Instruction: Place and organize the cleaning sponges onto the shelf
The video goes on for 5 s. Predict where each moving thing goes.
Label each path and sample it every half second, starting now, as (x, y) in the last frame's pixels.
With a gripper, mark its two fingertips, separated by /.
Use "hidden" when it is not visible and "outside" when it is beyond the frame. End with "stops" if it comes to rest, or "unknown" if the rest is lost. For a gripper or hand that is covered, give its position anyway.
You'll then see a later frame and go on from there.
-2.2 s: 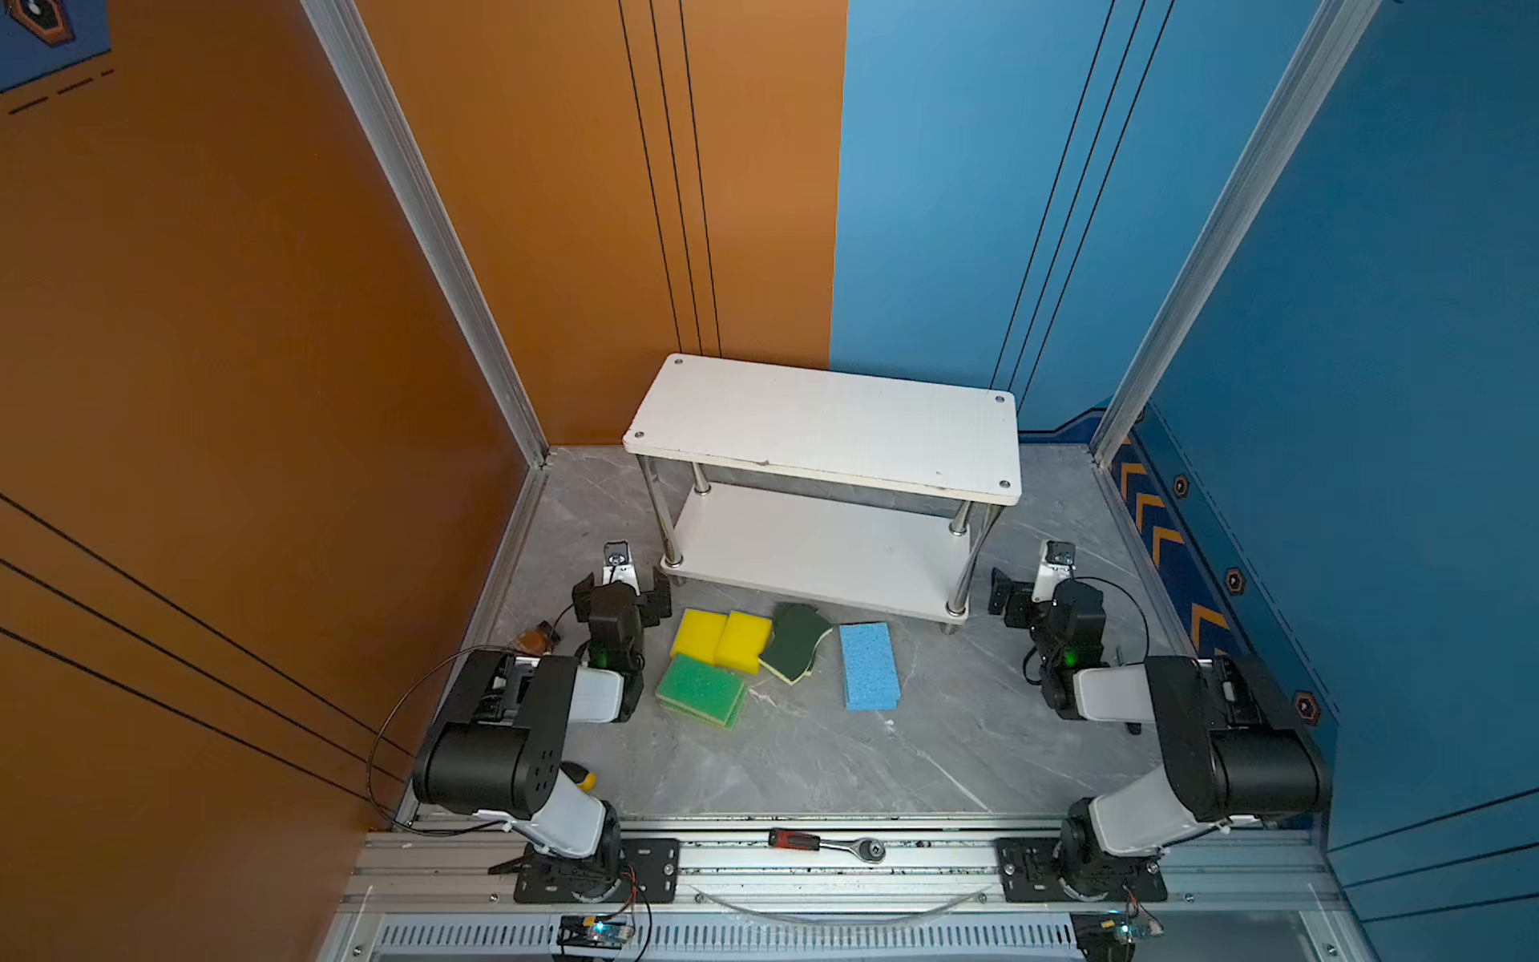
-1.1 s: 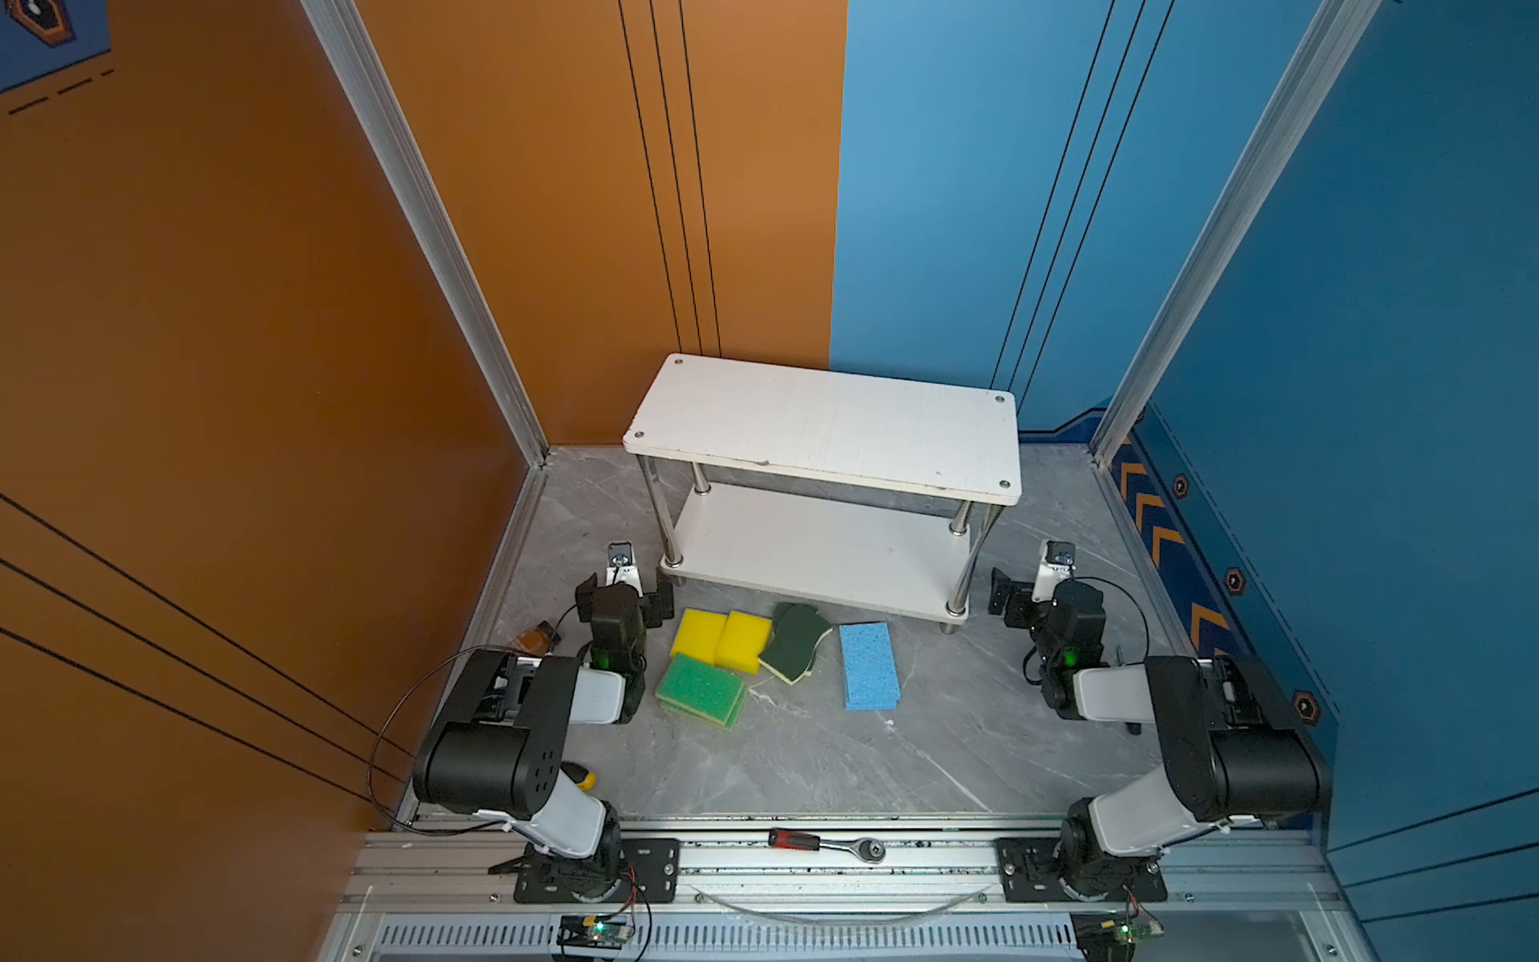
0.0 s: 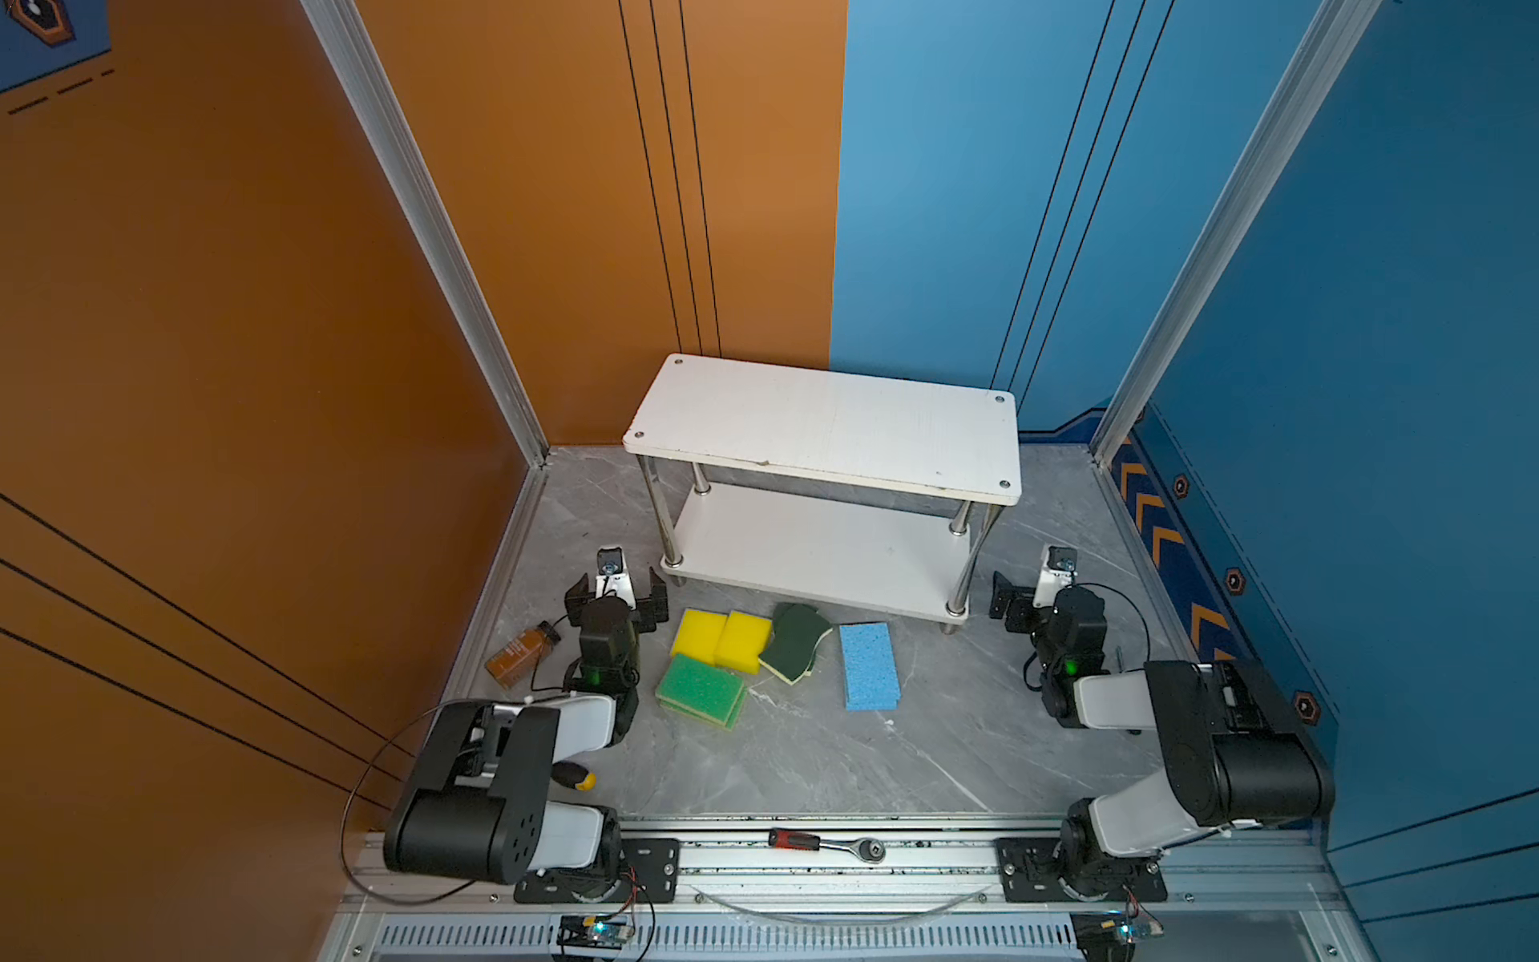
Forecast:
robot's left gripper: (591, 576)/(652, 571) (591, 555)/(656, 546) (634, 613)/(694, 601) (676, 641)/(737, 638) (686, 655)/(747, 656) (673, 666)/(734, 665) stops
robot's right gripper: (999, 575)/(1059, 580) (1012, 551)/(1077, 556) (934, 611)/(992, 593) (906, 635)/(965, 618) (887, 659)/(947, 643) (866, 672)/(926, 658) (854, 694)/(914, 682) (852, 691)/(912, 680) (845, 693)/(902, 681) (843, 693)/(895, 684) (848, 692)/(890, 684)

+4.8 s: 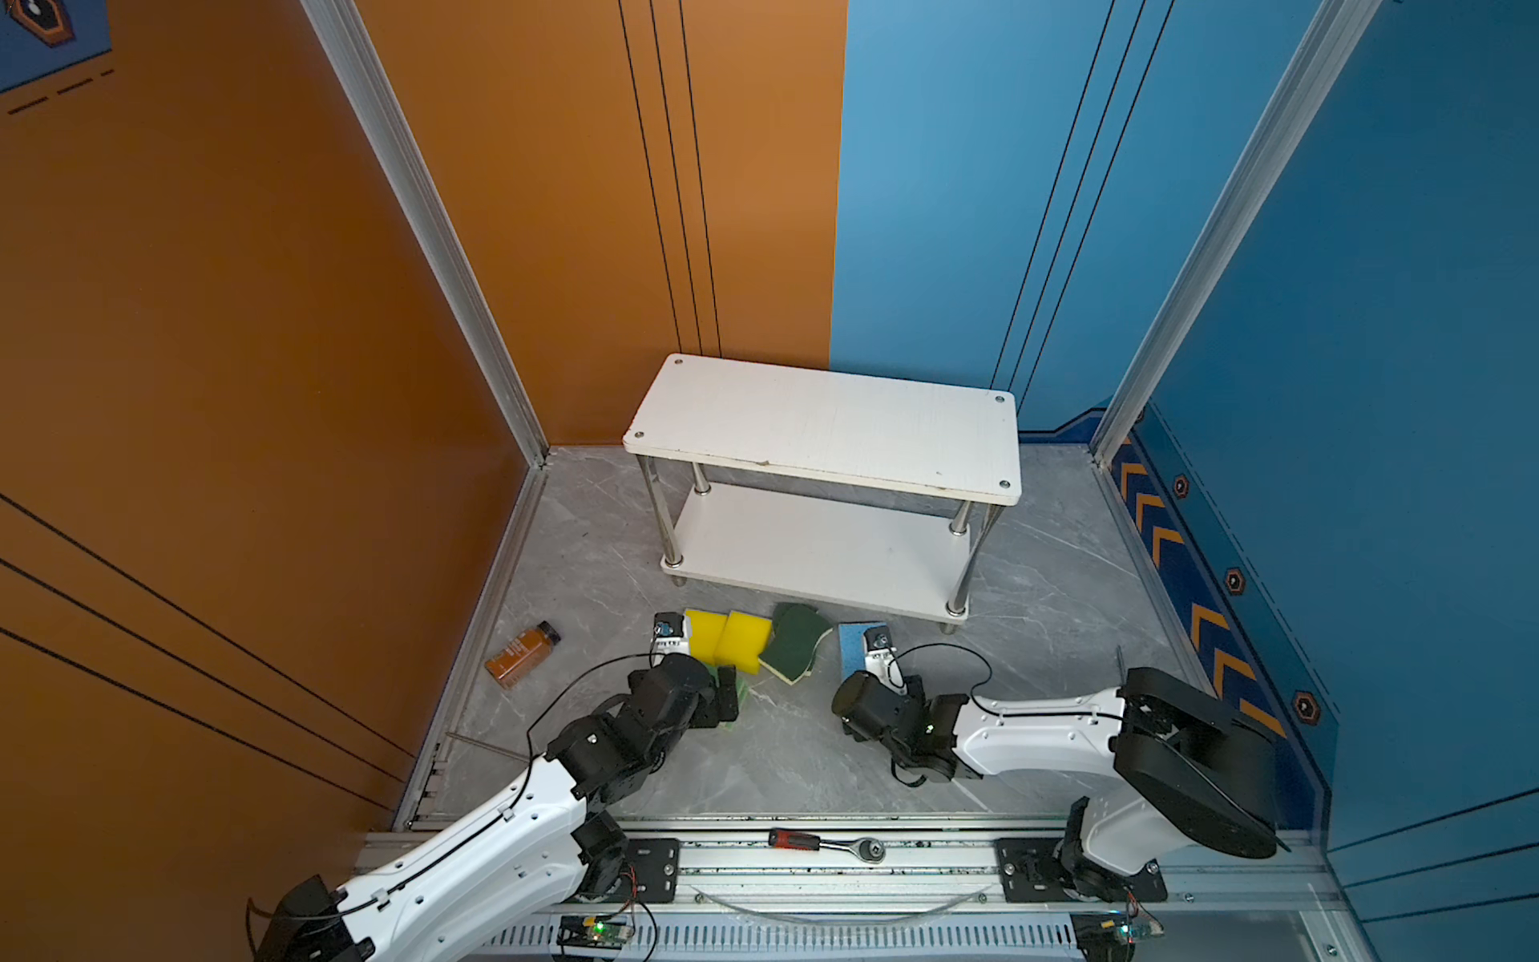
blue sponge: (868, 664) (866, 661) (863, 659) (856, 664) (861, 649) (883, 613) (910, 581) (912, 572) stops
robot's right gripper: (846, 692)/(892, 684) (851, 691)/(889, 684) (852, 687)/(887, 680) (846, 691)/(881, 684) (851, 677)/(884, 671) (867, 647)/(901, 644) (901, 606)/(937, 607) (896, 600)/(930, 601) stops

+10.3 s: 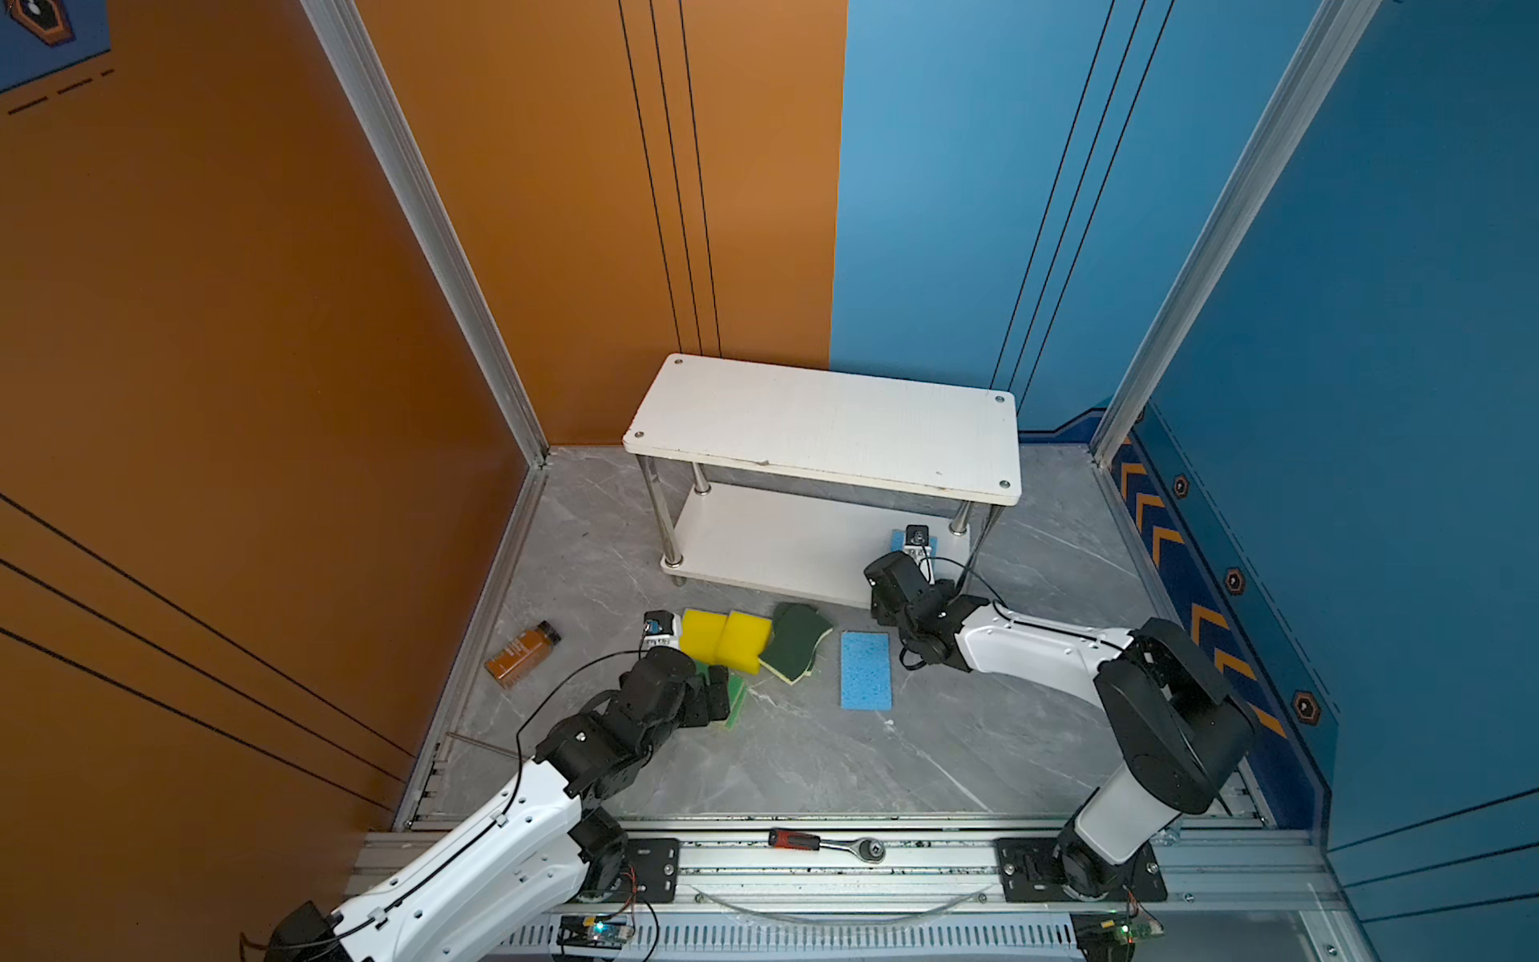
robot's left gripper: (666, 677)/(726, 672) (666, 676)/(726, 672) (666, 677)/(726, 672) (670, 675)/(729, 671) (723, 679)/(781, 692) (796, 682)/(853, 707) (840, 680)/(900, 697) (836, 689)/(896, 701) (834, 693)/(894, 703) (840, 693)/(889, 702) (848, 696)/(885, 706)
robot's right gripper: (884, 586)/(931, 588) (877, 592)/(930, 593) (884, 601)/(941, 599) (885, 620)/(946, 618) (908, 650)/(969, 648) (913, 675)/(973, 673) (953, 658)/(1014, 672) stops

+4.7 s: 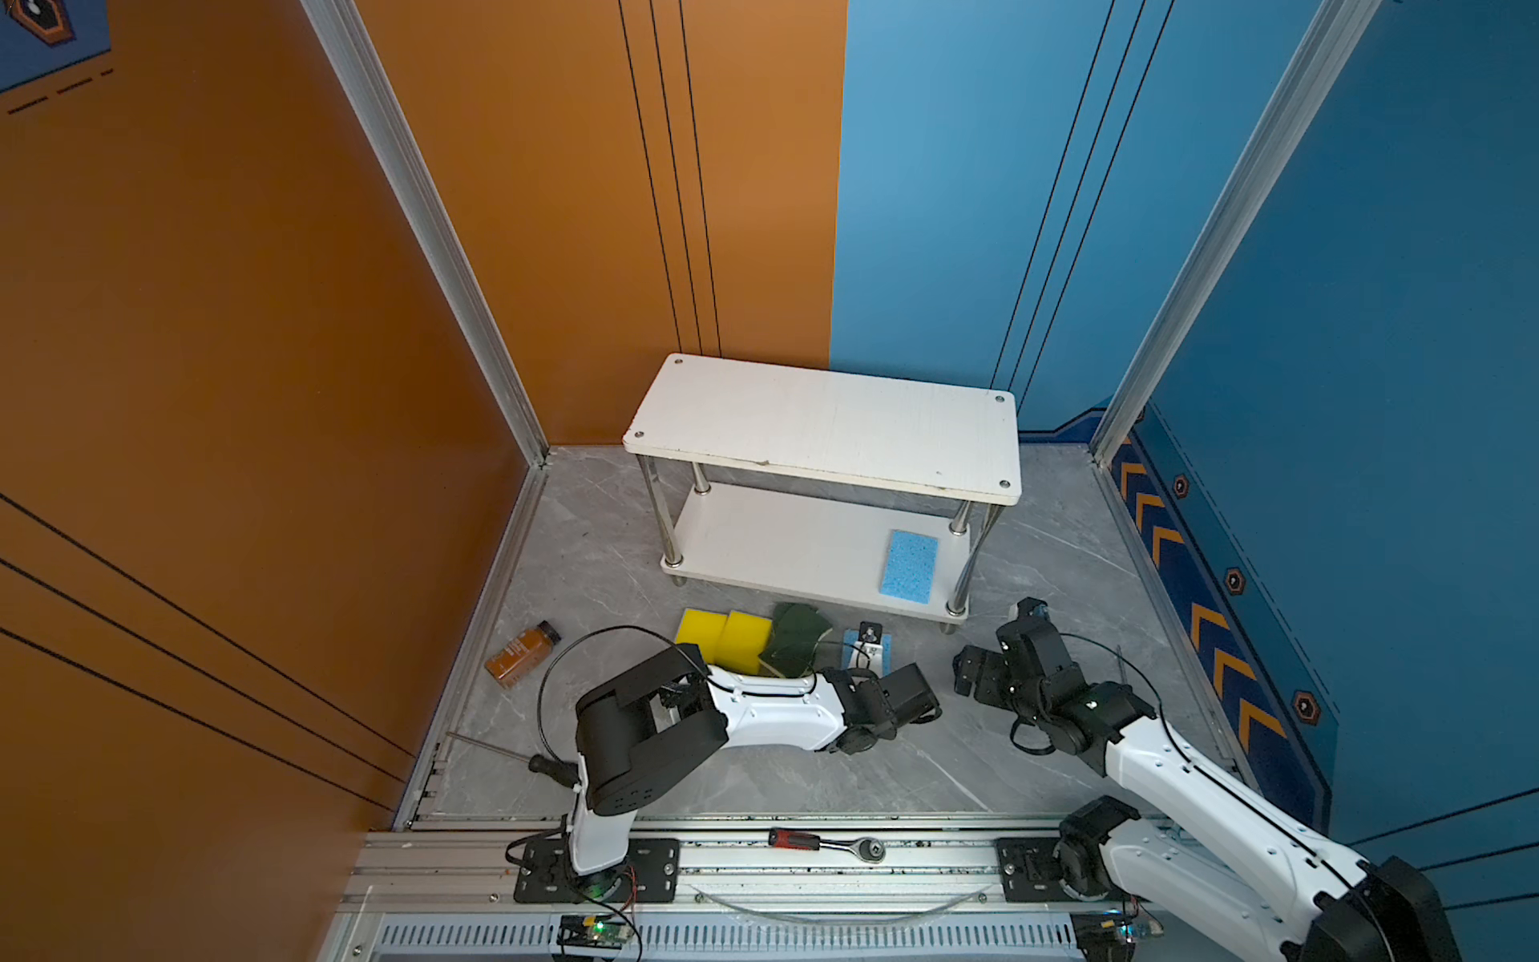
blue sponge: (866, 669) (873, 670) (882, 655) (850, 612) (831, 580) (840, 570) (848, 563) stops
robot's left gripper: (845, 694)/(884, 702) (852, 696)/(889, 709) (854, 676)/(893, 691) (831, 642)/(875, 657) (793, 590)/(836, 599) (811, 582)/(852, 592) (821, 576)/(861, 584) (829, 573)/(868, 581) stops

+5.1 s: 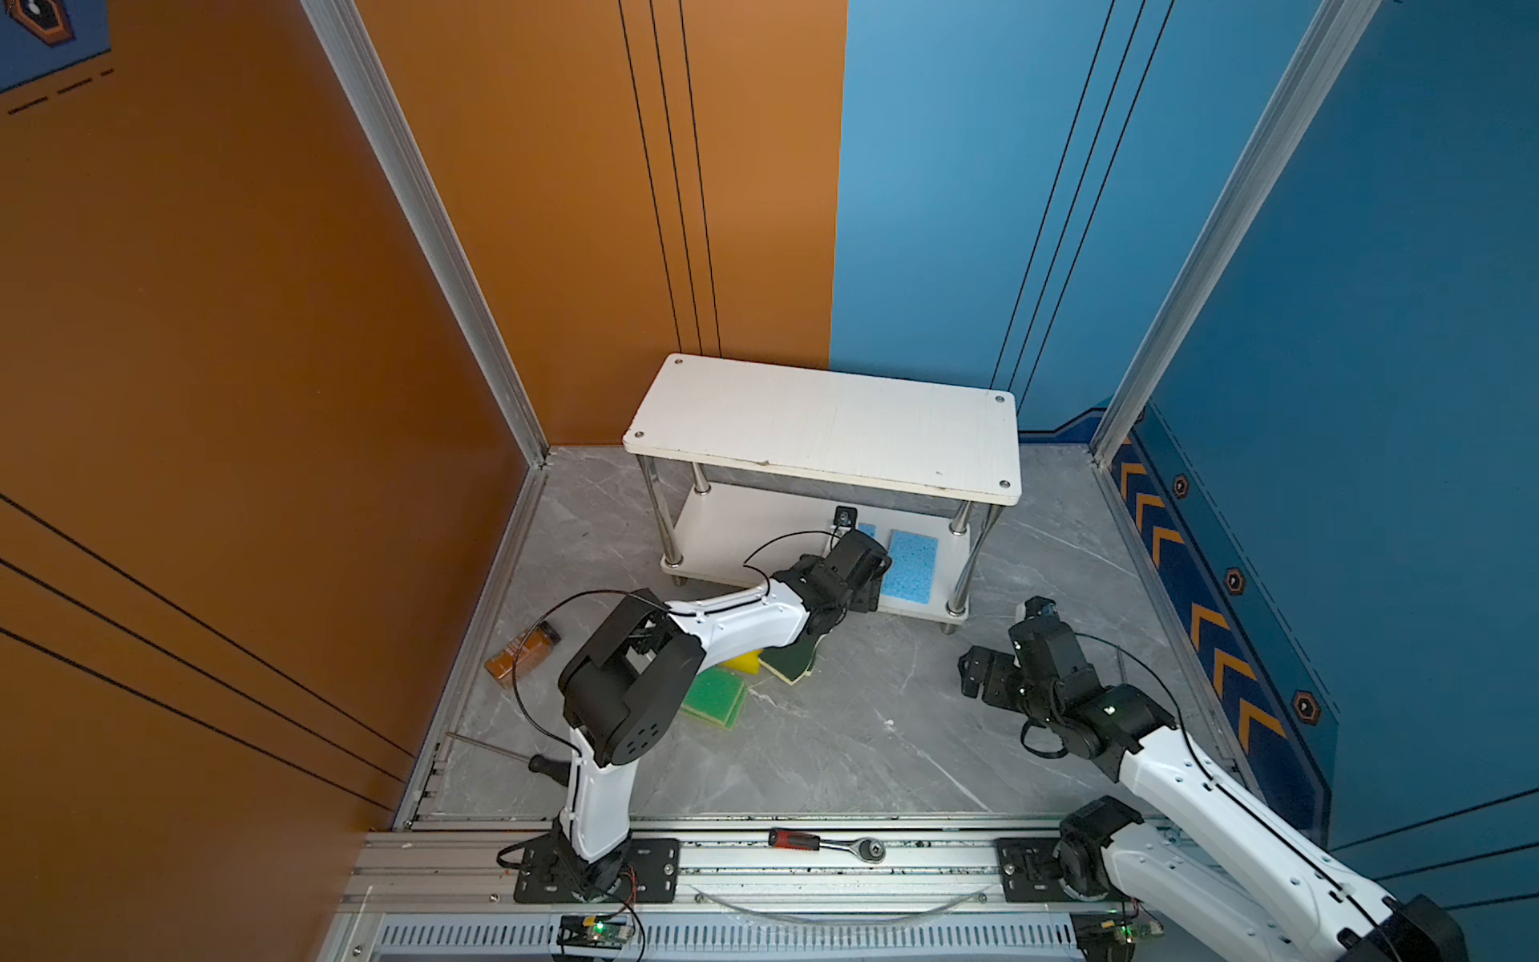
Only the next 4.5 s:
robot's left gripper: (823, 567)/(869, 574) (819, 568)/(873, 576) (811, 566)/(870, 575) (793, 583)/(853, 596) (764, 632)/(820, 648) (771, 631)/(827, 648) (765, 638)/(821, 655) (764, 648)/(819, 666) stops
robot's right gripper: (963, 663)/(1023, 678) (964, 663)/(1024, 678) (964, 663)/(1024, 678) (963, 659)/(1023, 674) (953, 651)/(1011, 666) (932, 646)/(984, 660) (930, 637)/(974, 654) stops

